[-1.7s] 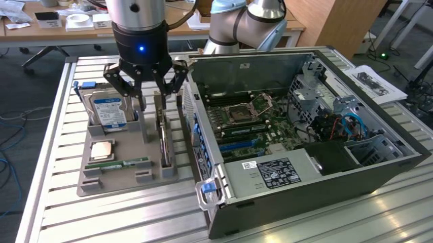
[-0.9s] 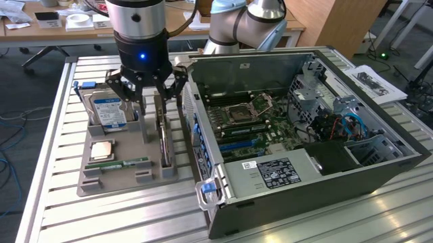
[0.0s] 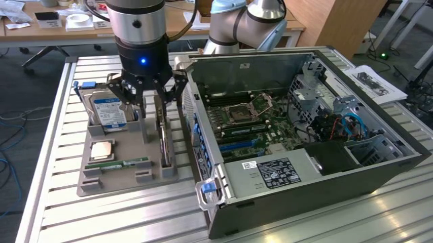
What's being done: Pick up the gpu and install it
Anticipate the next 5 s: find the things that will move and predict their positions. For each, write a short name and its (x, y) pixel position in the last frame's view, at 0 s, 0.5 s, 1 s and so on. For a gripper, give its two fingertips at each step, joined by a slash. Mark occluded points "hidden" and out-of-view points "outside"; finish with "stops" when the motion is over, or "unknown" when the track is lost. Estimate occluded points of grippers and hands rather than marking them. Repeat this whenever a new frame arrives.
black two-finger gripper: (144, 118)/(165, 116) (144, 119)/(165, 117) (144, 120)/(165, 118) (145, 121)/(166, 119) (145, 122)/(166, 120) (145, 123)/(166, 121) (145, 124)/(166, 122) (145, 124)/(166, 122) (146, 125)/(166, 123) stops

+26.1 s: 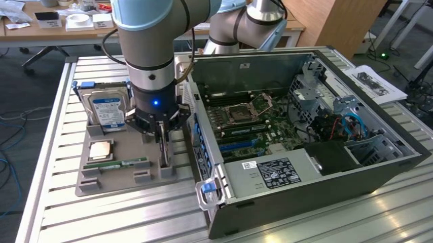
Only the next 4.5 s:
graphics card: (162, 133) (162, 128) (162, 124) (161, 119) (160, 112) (159, 105) (158, 97) (158, 90) (157, 86) (157, 84)
black two-finger gripper: (158, 142)/(168, 141) (157, 137)/(167, 136) (156, 132)/(167, 131) (155, 127)/(167, 126) (154, 120)/(166, 119) (153, 112)/(165, 111) (152, 104)/(164, 103) (151, 97)/(164, 96) (150, 93)/(164, 92) (150, 91)/(164, 90)

